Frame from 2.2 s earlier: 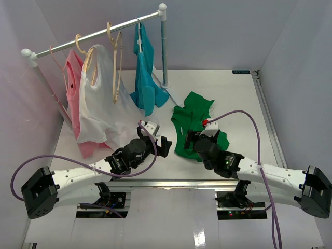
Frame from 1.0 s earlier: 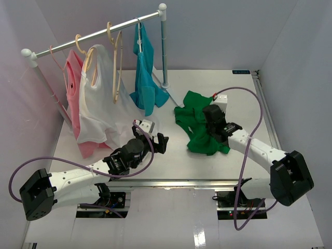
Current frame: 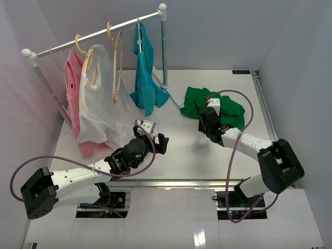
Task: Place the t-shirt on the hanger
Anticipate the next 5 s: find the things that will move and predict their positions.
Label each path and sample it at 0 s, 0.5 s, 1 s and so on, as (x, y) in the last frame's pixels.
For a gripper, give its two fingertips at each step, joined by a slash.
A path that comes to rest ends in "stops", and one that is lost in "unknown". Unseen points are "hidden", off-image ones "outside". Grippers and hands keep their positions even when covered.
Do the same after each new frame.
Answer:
green t-shirt: (213, 108) (213, 111) (211, 120) (213, 123) (213, 123) (213, 124) (211, 126) (211, 130) (212, 130) (212, 130) (208, 132)
robot's left gripper: (152, 132)/(167, 138) (154, 132)/(169, 138) (166, 133)/(180, 138) (179, 136)/(191, 142) (183, 133)/(191, 137) (184, 133)/(187, 134) (181, 133)/(181, 133) (179, 133)/(179, 133) (174, 138)/(174, 138) (173, 139)/(173, 139) (171, 135)/(171, 135)
robot's right gripper: (204, 124)/(213, 124) (209, 125)/(209, 125) (219, 135)/(219, 135) (216, 143)/(217, 143) (217, 142)/(217, 142) (218, 142)/(218, 142) (216, 144)/(223, 145) (201, 149)/(210, 148) (204, 152)/(214, 152) (211, 153)/(217, 154) (211, 144)/(212, 144)

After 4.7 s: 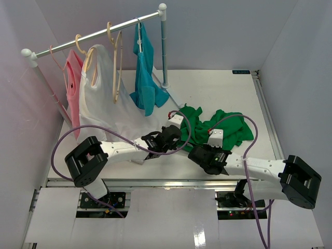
green t-shirt: (212, 130) (205, 134) (201, 136) (199, 137) stops
beige plastic hanger: (117, 65) (117, 65) (117, 65) (117, 65) (117, 65) (117, 65) (119, 64) (116, 60) (114, 72) (113, 81) (116, 75)
white clothes rack: (104, 70) (104, 70) (104, 70) (104, 70) (104, 70) (104, 70) (104, 70) (104, 70) (109, 75) (118, 79) (118, 79)
teal t-shirt: (147, 77) (147, 77) (147, 77) (147, 77) (147, 77) (147, 77) (147, 77) (147, 77) (148, 78) (156, 86) (155, 83)
white t-shirt: (112, 109) (112, 109) (112, 109) (112, 109) (112, 109) (112, 109) (112, 109) (112, 109) (113, 110) (120, 111) (118, 111)
pink t-shirt: (80, 105) (80, 105) (80, 105) (80, 105) (80, 105) (80, 105) (80, 105) (80, 105) (81, 106) (90, 106) (87, 105)
robot's left gripper: (173, 139)/(173, 139) (167, 130)/(176, 132) (151, 108)/(166, 108) (120, 80)/(137, 77) (109, 73)/(125, 70) (107, 76)/(119, 74) (118, 75)/(119, 75) (114, 69)/(114, 69) (114, 82)/(114, 82) (108, 94)/(108, 94) (110, 83)/(111, 83)
robot's right gripper: (213, 152)/(214, 152) (209, 137)/(209, 137) (204, 135)/(204, 135) (201, 137)/(201, 137) (200, 138)/(200, 138) stops

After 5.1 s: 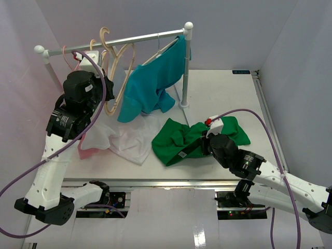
beige plastic hanger: (117, 74) (114, 80) (106, 89) (90, 96) (137, 113) (162, 126) (168, 127) (181, 135) (175, 138) (170, 141) (167, 143)
robot's left gripper: (110, 82)/(111, 82) (101, 83)/(101, 83) (100, 99)/(100, 99) (73, 112)/(73, 112) (115, 125)/(116, 125) (140, 131)/(140, 131) (146, 128)/(146, 128) (163, 140)/(163, 141) (158, 142)/(158, 142) (151, 147)/(151, 147) (146, 148)/(146, 148)
robot's right gripper: (199, 139)/(199, 139) (199, 139)/(199, 139) (199, 139)/(199, 139) (199, 139)/(200, 139) (202, 132)/(202, 132) (213, 125)/(213, 125) (216, 124)/(216, 124) stops

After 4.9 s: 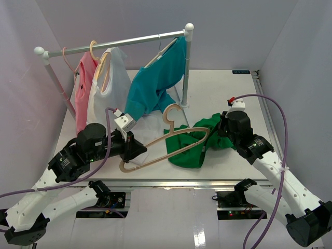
green t-shirt: (203, 140) (203, 140) (203, 140) (203, 140) (202, 140) (202, 138) (204, 133) (209, 131) (212, 132) stops
beige plastic hanger: (167, 143) (168, 145) (169, 146) (168, 144) (172, 142) (176, 139) (180, 131) (182, 126) (186, 123) stops
robot's left gripper: (147, 148)/(147, 148) (143, 150)/(143, 150) (149, 150)/(149, 151) (147, 148)/(147, 149) (152, 149)/(152, 149) (155, 145)/(155, 145) (159, 133)/(159, 134) (159, 136)/(159, 136) (163, 132)/(164, 132) (165, 130)/(165, 130) (166, 129)/(166, 129)
robot's right gripper: (218, 124)/(219, 124) (218, 124)/(219, 124) (217, 125)/(218, 125) (217, 125)/(218, 125) (214, 124)/(214, 124) (210, 120)/(210, 120) (207, 113)/(208, 113) (210, 104)/(210, 104) (207, 103)/(207, 103) (204, 104)/(204, 104) (193, 107)/(196, 106)

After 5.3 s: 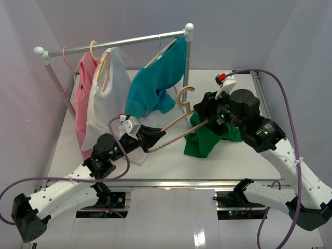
green t-shirt: (213, 130) (212, 127) (211, 125) (211, 125) (212, 125) (212, 125) (212, 124) (214, 124) (215, 123) (214, 122) (209, 124)
beige plastic hanger: (188, 121) (188, 120) (188, 120) (187, 121) (187, 121) (187, 121) (186, 121) (185, 120) (186, 118) (187, 114) (185, 118)
robot's left gripper: (165, 131)/(165, 131) (164, 131)/(164, 132) (164, 131)/(164, 132) (162, 134)/(162, 134) (162, 135)/(162, 135) (162, 135)/(162, 135) (162, 135)/(162, 135) (160, 135)/(160, 135) (160, 134)/(160, 134) (162, 129)/(162, 129) (159, 134)/(159, 135)
robot's right gripper: (194, 106)/(202, 103) (201, 101)/(202, 101) (190, 104)/(191, 103) (191, 103)/(201, 99) (193, 102)/(206, 95) (207, 99)/(221, 94) (215, 111)/(228, 108) (214, 109)/(225, 107) (214, 109)/(215, 109) (188, 119)/(189, 119) (177, 129)/(181, 127)

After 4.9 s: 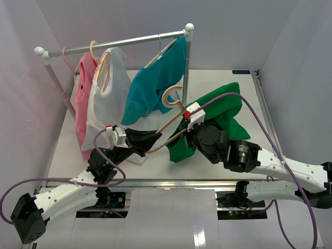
green t-shirt: (211, 122) (205, 130) (201, 138) (200, 145) (200, 147) (209, 146) (215, 147) (215, 148) (212, 147) (210, 146) (215, 148)
beige plastic hanger: (187, 115) (182, 127) (182, 137) (181, 147) (181, 152) (194, 143) (201, 134) (198, 131) (195, 129) (193, 130) (204, 128)
robot's left gripper: (161, 132)/(161, 132) (155, 141)/(156, 141) (155, 150)/(155, 150) (153, 157)/(153, 157) (154, 158)/(154, 159) (141, 128)/(147, 140) (148, 139)/(153, 144) (163, 146)/(167, 147) (170, 152)/(175, 151) (177, 153)/(178, 153) (174, 137)/(174, 137)
robot's right gripper: (180, 127)/(180, 126) (181, 134)/(197, 120) (186, 129)/(197, 109) (178, 144)/(182, 124) (177, 151)/(177, 141) (189, 141)/(193, 132) (199, 127)/(205, 119) (195, 124)/(202, 117) (192, 123)/(199, 116) (190, 123)/(197, 117) (203, 122)/(211, 116)

